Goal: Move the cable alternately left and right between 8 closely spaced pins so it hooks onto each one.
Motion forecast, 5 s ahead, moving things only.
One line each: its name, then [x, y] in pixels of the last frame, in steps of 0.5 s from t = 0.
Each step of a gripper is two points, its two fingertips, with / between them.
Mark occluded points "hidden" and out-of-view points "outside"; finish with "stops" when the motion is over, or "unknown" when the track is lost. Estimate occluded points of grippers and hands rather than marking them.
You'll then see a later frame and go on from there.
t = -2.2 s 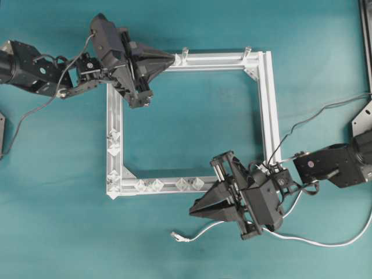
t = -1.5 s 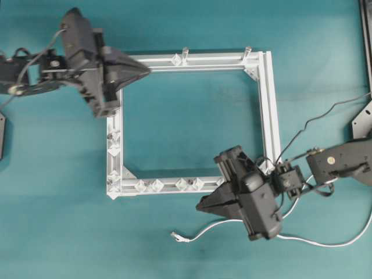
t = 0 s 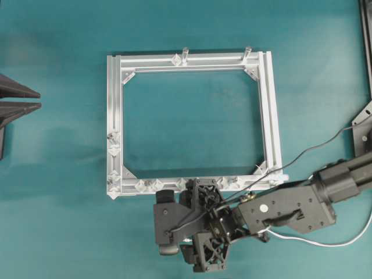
white cable: [292, 216] [292, 216] [292, 216] [292, 216] [294, 216] [301, 217] [310, 219] [311, 218] [311, 216] stops
robot's right gripper: [175, 253]/[177, 214] [177, 259]/[179, 222] [176, 259]/[179, 222] [175, 245]/[175, 238] [180, 241]/[181, 234] [202, 232]/[205, 226] [240, 219]/[245, 215] [249, 204]/[256, 202] [245, 185]/[251, 184] [246, 181]/[252, 180] [246, 180]/[252, 178]

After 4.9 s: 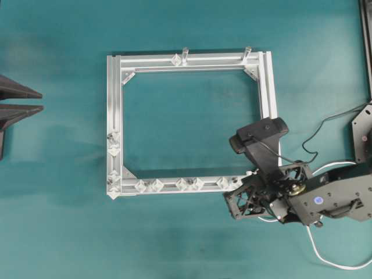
white cable: [312, 215] [310, 211] [309, 206] [305, 203] [299, 199] [296, 197] [294, 198] [294, 202] [296, 205] stops
robot's right gripper: [246, 181]/[252, 179] [247, 170]/[254, 168] [248, 142]/[255, 141] [242, 138]/[248, 137] [215, 132]/[221, 131] [207, 133]/[214, 132] [205, 135]/[211, 134] [199, 157]/[205, 156] [201, 174]/[208, 173] [202, 175]/[208, 174] [202, 179]/[209, 178]

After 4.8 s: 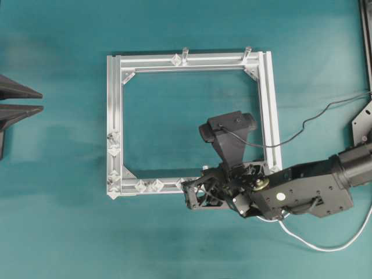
white cable: [296, 206] [293, 205] [287, 204] [285, 204] [278, 202] [272, 201] [272, 200] [272, 198] [273, 197] [273, 197] [270, 193]
robot's right gripper: [202, 176]/[208, 175] [207, 189]/[214, 188] [202, 208]/[208, 207] [201, 212]/[208, 211] [176, 212]/[182, 211] [162, 212]/[169, 211] [159, 191]/[166, 190] [157, 176]/[163, 175] [157, 175]/[164, 174] [157, 174]/[164, 174] [155, 156]/[162, 155]

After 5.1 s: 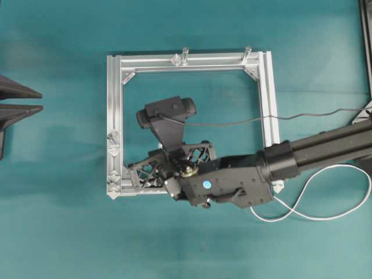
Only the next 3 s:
white cable: [270, 192] [266, 189] [259, 187] [253, 187] [253, 190] [254, 191] [254, 193]
robot's right gripper: [155, 153]/[162, 152] [150, 139]/[157, 137] [135, 136]/[141, 135] [118, 137]/[124, 136] [117, 159]/[124, 157] [118, 177]/[124, 175] [118, 179]/[125, 177]

